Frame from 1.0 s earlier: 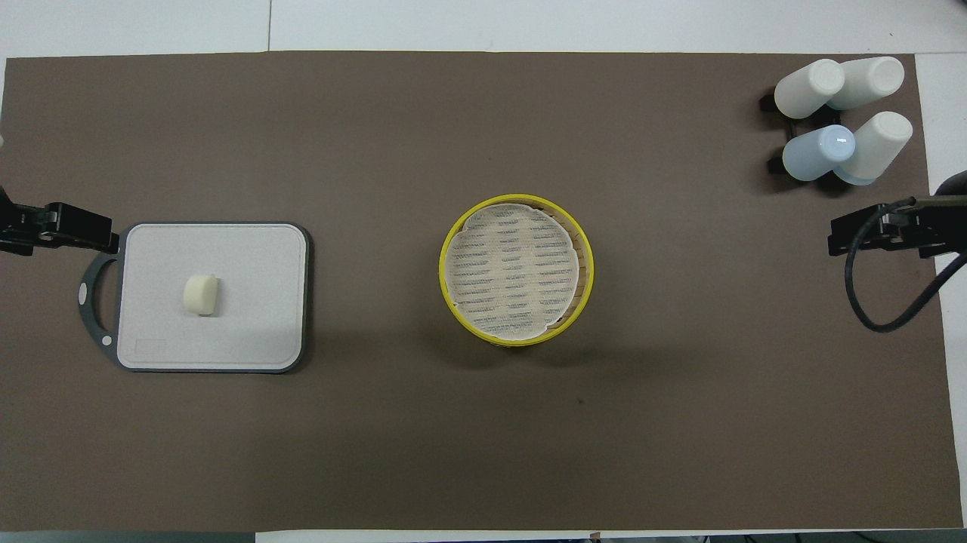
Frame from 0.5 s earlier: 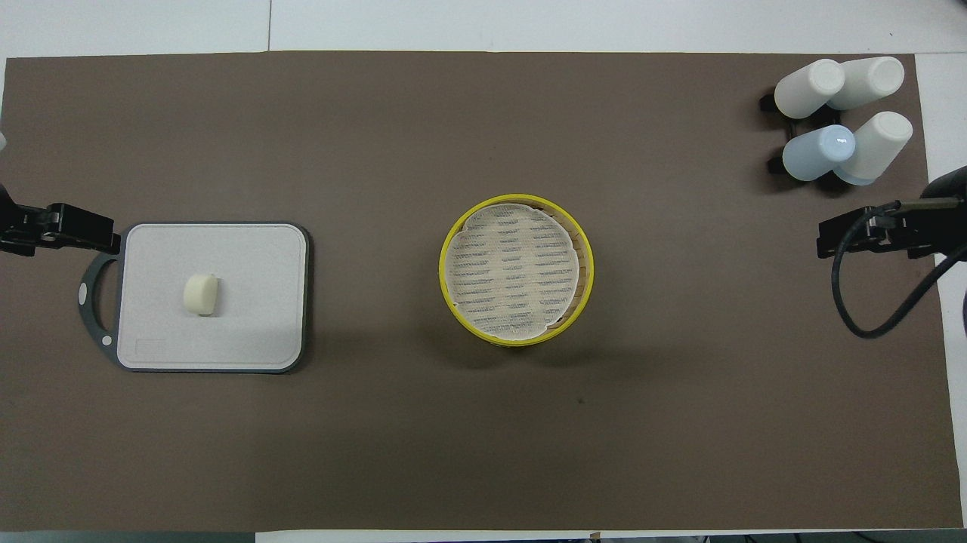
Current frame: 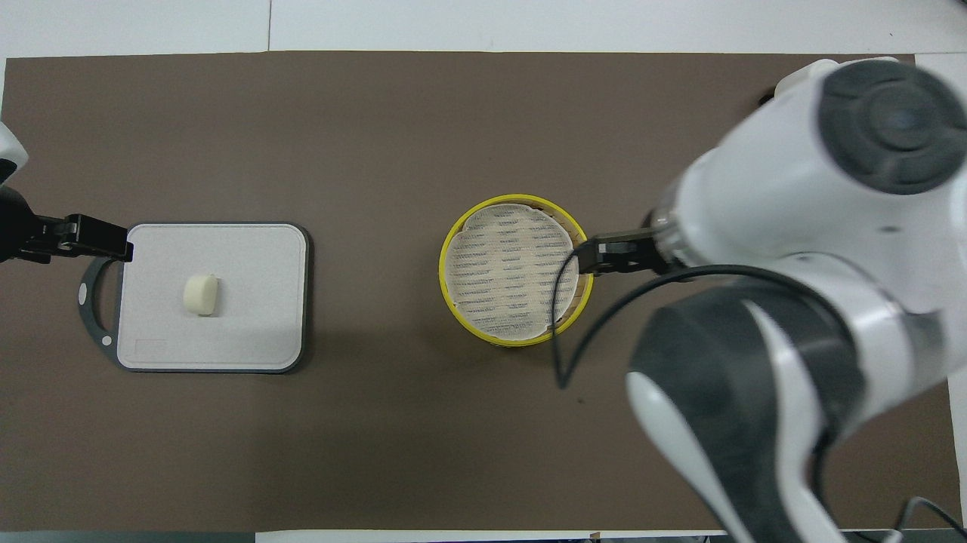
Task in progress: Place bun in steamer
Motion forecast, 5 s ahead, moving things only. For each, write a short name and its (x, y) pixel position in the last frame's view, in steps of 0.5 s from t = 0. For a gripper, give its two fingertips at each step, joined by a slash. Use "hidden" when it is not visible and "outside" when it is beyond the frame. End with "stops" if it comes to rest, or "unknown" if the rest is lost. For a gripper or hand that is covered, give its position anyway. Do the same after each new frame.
small white bun: (201, 294) (201, 294) (201, 294) (201, 294) (189, 284) (222, 266) (328, 256) hidden hidden (497, 291) (497, 291)
yellow-rimmed steamer lid: (517, 268) (517, 268) (517, 268) (517, 268) (518, 268) (608, 248) (799, 205) (879, 198) (904, 205) (874, 201) (694, 230)
robot's left gripper: (124, 251)/(47, 254) (182, 291)/(121, 288) (218, 297)/(165, 291) (218, 297)/(187, 294) (207, 291)/(187, 289) (184, 251)/(161, 253) (289, 239)/(264, 246) (491, 272)/(470, 279) (508, 286)/(488, 291) (518, 282)/(468, 297) (381, 257)/(315, 278)
robot's right gripper: (666, 261)/(589, 266) (476, 260)/(413, 265) (472, 260)/(412, 266) (463, 273)/(425, 277) (450, 275)/(439, 276) (465, 267)/(460, 268) (708, 228)/(702, 230) (818, 230)/(812, 232) (840, 237)/(834, 240) (824, 237)/(818, 239) (604, 249)/(598, 250)

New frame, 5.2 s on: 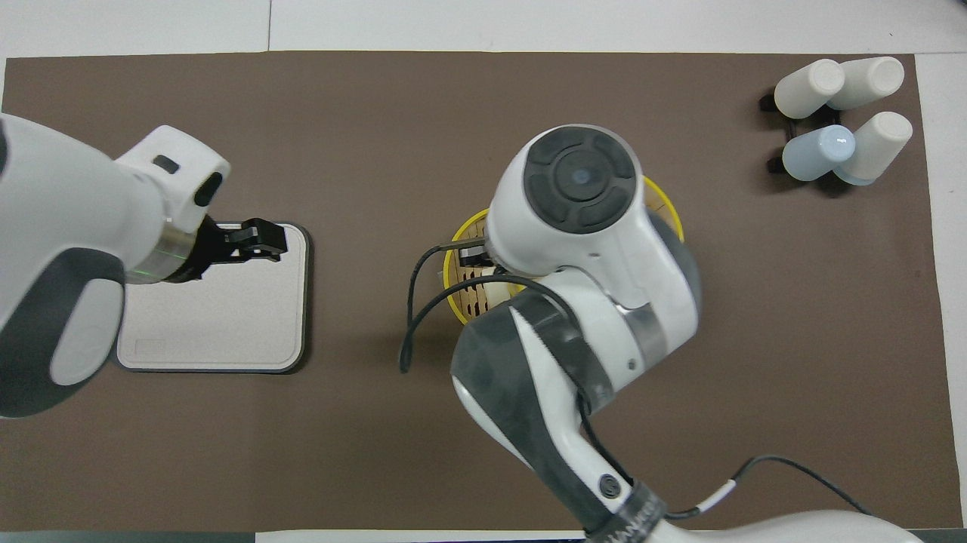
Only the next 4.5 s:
yellow-rimmed steamer lid: (595, 249) (524, 264) (519, 267) stops
robot's left gripper: (275, 251)/(203, 269) (167, 271)/(91, 278) (127, 271)/(46, 280) (131, 252)/(50, 261) (120, 245)/(39, 254) (109, 245)/(26, 254) stops
robot's right gripper: (510, 257)/(505, 258) (455, 263)/(450, 264) (446, 271)/(441, 271) (446, 273)/(435, 273) (478, 260)/(419, 263) (721, 224)/(644, 217) (825, 249)/(744, 247) (852, 268)/(771, 265) (890, 246)/(811, 242) (901, 244)/(822, 243)

